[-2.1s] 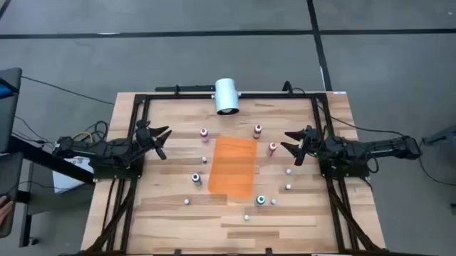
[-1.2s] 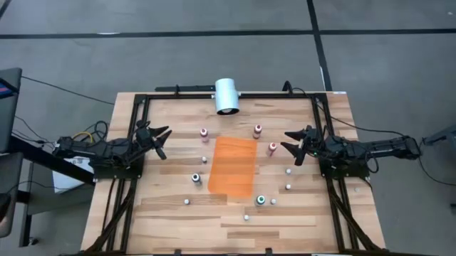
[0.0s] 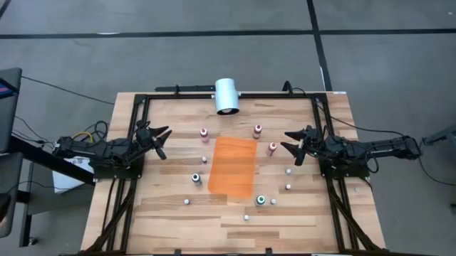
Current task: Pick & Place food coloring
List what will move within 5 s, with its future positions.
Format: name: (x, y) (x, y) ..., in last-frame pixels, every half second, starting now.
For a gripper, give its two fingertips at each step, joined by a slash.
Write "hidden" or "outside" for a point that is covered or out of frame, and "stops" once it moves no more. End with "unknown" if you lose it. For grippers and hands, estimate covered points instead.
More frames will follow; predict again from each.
robot's right gripper: (281, 143)/(284, 134) (281, 143)/(284, 134) (281, 143)/(284, 134) (284, 132)/(287, 127) (288, 125)/(294, 115) (288, 133)/(295, 123) (281, 146)/(286, 135) (276, 152)/(279, 140) (273, 152)/(275, 141) (270, 153)/(271, 142) (270, 153)/(271, 142)

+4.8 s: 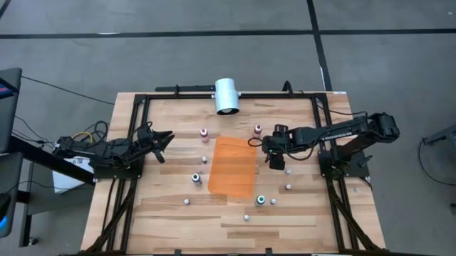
orange-red food coloring bottle: hidden hidden hidden hidden hidden hidden (229, 160) (238, 155) (244, 153) hidden hidden
robot's right gripper: (270, 153)/(271, 142) (270, 150)/(271, 144) (271, 147)/(272, 141) (261, 140)/(262, 133) (242, 144)/(244, 137) (230, 153)/(231, 147) (232, 160)/(234, 153) (241, 156)/(243, 149) (248, 151)/(250, 144) (248, 154)/(249, 147) (246, 154)/(247, 147)

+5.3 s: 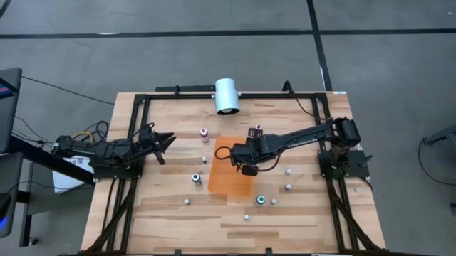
robot's right gripper: (247, 153)/(248, 146) (248, 152)/(250, 144) (249, 149)/(250, 141) (255, 135)/(257, 127) (263, 131)/(265, 126) (267, 135)/(269, 130) (268, 133)/(270, 128) (267, 132)/(269, 127) (263, 135)/(267, 125) stops

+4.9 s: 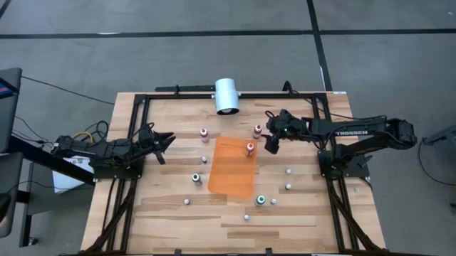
dark red food coloring bottle: (257, 132) (257, 132) (257, 132) (257, 132) (256, 129) (251, 125) (243, 121) (244, 150) (243, 149) (240, 146) (237, 143)
robot's right gripper: (261, 134)/(266, 124) (260, 132)/(265, 122) (257, 135)/(262, 126) (254, 134)/(259, 126) (256, 131)/(258, 126) (250, 122)/(253, 118) (240, 123)/(241, 117) (246, 150)/(241, 146) (248, 156)/(242, 153) (235, 147)/(236, 142) (237, 144)/(240, 137)

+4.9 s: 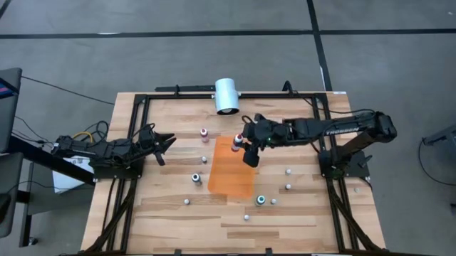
dark red food coloring bottle: (237, 143) hidden hidden hidden hidden hidden hidden (242, 171) hidden hidden hidden
robot's left gripper: (175, 135)/(176, 138) (175, 136)/(177, 139) (178, 143)/(179, 147) stops
robot's right gripper: (236, 144)/(238, 137) (235, 153)/(238, 147) (233, 153)/(237, 148) (238, 147)/(242, 141) (238, 147)/(242, 141) (238, 149)/(242, 143) (237, 150)/(242, 142) (237, 150)/(242, 142) (235, 159)/(232, 151) (246, 164)/(239, 160) (246, 166)/(239, 162)

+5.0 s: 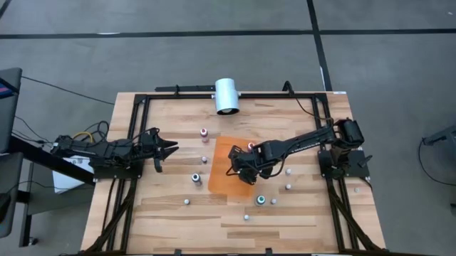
robot's right gripper: (246, 166)/(239, 162) (242, 169)/(236, 165) (243, 168)/(237, 165) (243, 166)/(237, 163) (242, 165)/(236, 162) (242, 164)/(236, 161) (239, 163)/(234, 160) stops

